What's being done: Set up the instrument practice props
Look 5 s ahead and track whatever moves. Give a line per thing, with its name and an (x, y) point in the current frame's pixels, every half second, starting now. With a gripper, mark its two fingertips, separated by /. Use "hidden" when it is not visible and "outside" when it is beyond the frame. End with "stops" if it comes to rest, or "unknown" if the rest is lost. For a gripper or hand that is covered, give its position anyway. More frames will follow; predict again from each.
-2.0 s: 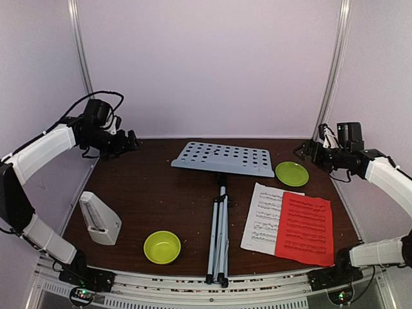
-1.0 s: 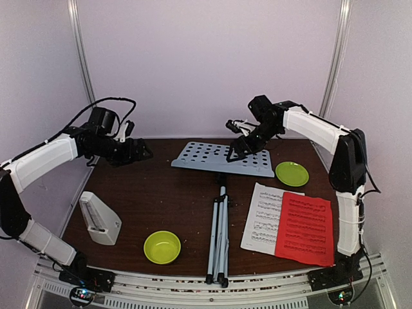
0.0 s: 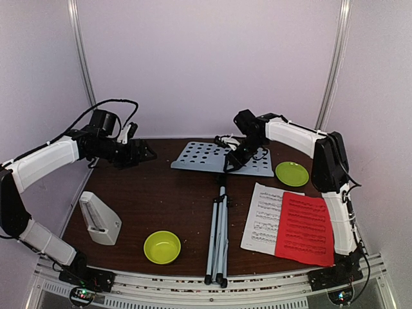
pale blue music stand: (221, 190) (221, 188) (232, 179) (236, 147) (236, 114) (234, 91) (232, 83) (233, 79) (236, 76) (239, 75) (230, 77)
robot's left gripper: (139, 163)/(157, 157) (140, 163)/(157, 158) (141, 160)/(158, 155) (140, 160)/(157, 155) (146, 161)/(164, 165) (182, 160)/(198, 169) (202, 149)/(214, 156) (200, 147)/(209, 152) (207, 146)/(213, 149) (209, 145)/(211, 147) (203, 141)/(205, 143)
robot's right gripper: (225, 171)/(229, 168) (228, 168)/(228, 168) (240, 154)/(240, 154) (244, 130)/(244, 130) (240, 102)/(240, 102) (236, 93)/(236, 93) (232, 90)/(232, 90) (234, 85)/(234, 85) (236, 81)/(236, 81) (237, 78)/(237, 78) (230, 74)/(230, 74)

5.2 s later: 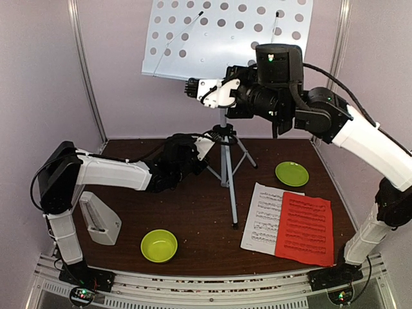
pale blue music stand: (225, 79) (222, 80) (220, 82) (219, 84) (219, 84) (219, 84) (219, 84) (215, 83) (205, 81) (198, 80) (201, 81)
robot's left gripper: (202, 147)/(204, 150) (196, 150)/(199, 152) (196, 151)/(198, 153) (193, 152)/(198, 157) (181, 157)/(193, 171) (179, 157)/(189, 170) (193, 156)/(200, 167) (194, 158)/(196, 161) (181, 162)/(184, 165) (178, 163)/(181, 166) (178, 164)/(180, 166)
robot's right gripper: (217, 83)/(217, 83) (211, 89)/(211, 89) (214, 91)/(233, 58) (225, 119)/(250, 81) (230, 165)/(254, 135) (230, 183)/(249, 172) (219, 184)/(235, 178) (219, 173)/(227, 170) (215, 168)/(218, 167) (215, 164)/(217, 162) (217, 167)/(219, 165)

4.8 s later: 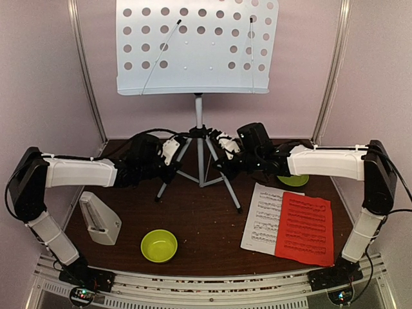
pale blue music stand: (198, 79) (203, 80) (207, 77) (205, 78) (186, 74) (186, 74) (186, 74) (186, 74) (192, 76) (200, 78) (209, 80)
robot's left gripper: (177, 163)/(180, 165) (181, 163)/(183, 166) (184, 160)/(186, 162) (185, 159)/(186, 161) (159, 144)/(167, 152) (154, 144)/(166, 154) (160, 146)/(170, 153) (163, 149)/(170, 154) (166, 148)/(172, 152) (169, 150)/(173, 153) (184, 157)/(186, 160)
robot's right gripper: (215, 164)/(217, 163) (220, 168)/(222, 166) (222, 165)/(225, 164) (220, 167)/(223, 166) (215, 167)/(234, 159) (223, 165)/(244, 157) (195, 163)/(212, 158) (197, 156)/(206, 154) (196, 159)/(204, 157) (200, 161)/(203, 160) (217, 168)/(219, 167)

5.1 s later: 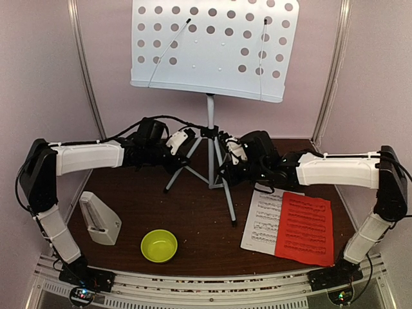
red sheet music: (305, 228) (305, 228) (305, 228) (305, 228) (305, 228) (305, 228) (302, 228) (295, 229) (291, 231) (291, 231) (287, 231)
robot's left gripper: (186, 159)/(189, 162) (185, 160)/(187, 163) (178, 157)/(186, 164) (156, 152)/(176, 163) (154, 153)/(174, 161) (161, 158)/(178, 168) (169, 162)/(184, 176) (185, 183)/(195, 200) (223, 214)/(226, 231) (252, 238)/(249, 261) (266, 248)/(263, 268)
robot's right gripper: (219, 171)/(222, 170) (219, 171)/(222, 170) (220, 173)/(231, 170) (245, 167)/(266, 165) (306, 176)/(323, 187) (326, 203)/(341, 218) (320, 207)/(332, 222) (310, 200)/(315, 210) (308, 204)/(313, 214) (313, 212)/(318, 218) (311, 223)/(312, 224)

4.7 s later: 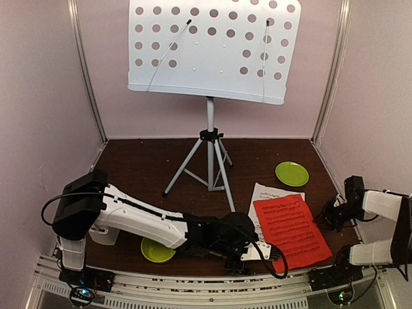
red sheet music: (291, 231) (283, 230) (279, 228) (279, 228) (277, 223) (272, 218) (272, 197) (258, 173) (229, 167) (213, 165) (218, 162)
robot's left gripper: (260, 248)/(256, 271) (267, 247)/(265, 267) (267, 242)/(265, 264) (281, 248)/(276, 267) (279, 251)/(279, 251) (277, 237)/(277, 237) (273, 195)/(273, 195) (245, 156)/(245, 156) (212, 148)/(212, 148) (196, 137)/(196, 137) (205, 132)/(205, 132)
robot's right gripper: (313, 220)/(316, 223) (307, 220)/(307, 221) (302, 215)/(302, 215) (302, 216)/(302, 216) (302, 215)/(303, 216) (300, 186)/(309, 196) (302, 166)/(312, 179) (304, 143)/(317, 157) (288, 157)/(303, 167) (272, 168)/(288, 166) (236, 171)/(259, 157)

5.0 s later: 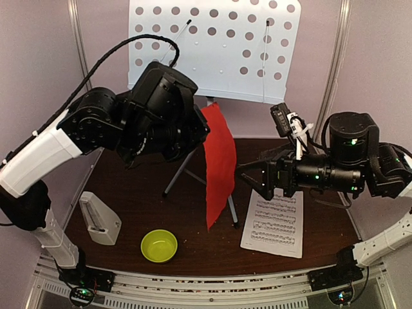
red sheet music: (218, 162) (219, 172) (225, 178) (237, 178) (261, 163) (261, 154) (253, 149) (244, 140) (240, 138) (242, 136) (244, 132)
robot's left gripper: (205, 132)/(205, 132) (212, 132)/(212, 132) (222, 127)/(222, 127) (219, 128)/(225, 124) (171, 136)/(199, 117) (167, 142)/(191, 137) (180, 148)/(201, 157) (192, 144)/(204, 152) (199, 133)/(204, 137) (201, 134)/(201, 134) (204, 132)/(204, 132)
robot's right gripper: (236, 171)/(259, 157) (220, 173)/(255, 157) (229, 169)/(256, 156) (244, 161)/(244, 161) (284, 151)/(284, 151) (288, 152)/(288, 152) (278, 140)/(278, 140) (275, 131)/(275, 131) (276, 130)/(276, 130) (271, 141)/(271, 140) (270, 135)/(270, 135)

